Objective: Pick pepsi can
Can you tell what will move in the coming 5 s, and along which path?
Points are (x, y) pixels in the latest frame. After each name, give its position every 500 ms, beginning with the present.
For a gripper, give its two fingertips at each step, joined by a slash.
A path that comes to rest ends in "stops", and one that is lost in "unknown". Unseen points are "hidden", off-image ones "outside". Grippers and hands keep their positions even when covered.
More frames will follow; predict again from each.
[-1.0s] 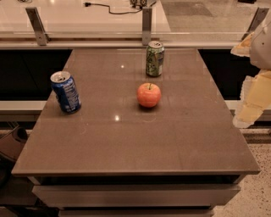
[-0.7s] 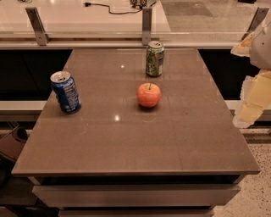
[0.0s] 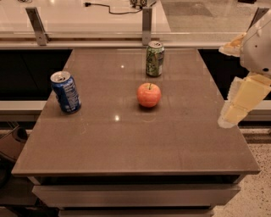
robot gripper: (223, 123)/(220, 50) (187, 124)/(190, 53) (153, 123)/(161, 58) (131, 120)/(142, 59) (122, 118)/(134, 58) (119, 116)/(131, 58) (112, 113)/(125, 61) (103, 112)/(117, 64) (92, 113)/(107, 65) (80, 117)/(97, 69) (66, 119)/(86, 70)

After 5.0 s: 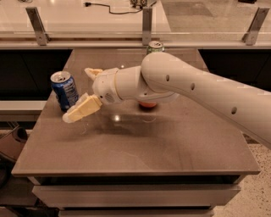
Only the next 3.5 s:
blue pepsi can: (66, 92) (66, 92) (66, 92) (62, 95) (60, 95) (59, 93) (57, 83) (55, 77)
robot gripper: (66, 119)/(86, 70) (56, 116)/(78, 70) (53, 111)/(74, 73) (54, 103)/(65, 82) (53, 103)/(64, 83) (51, 100)/(62, 80) (49, 90)/(61, 70) (48, 84)/(60, 64)

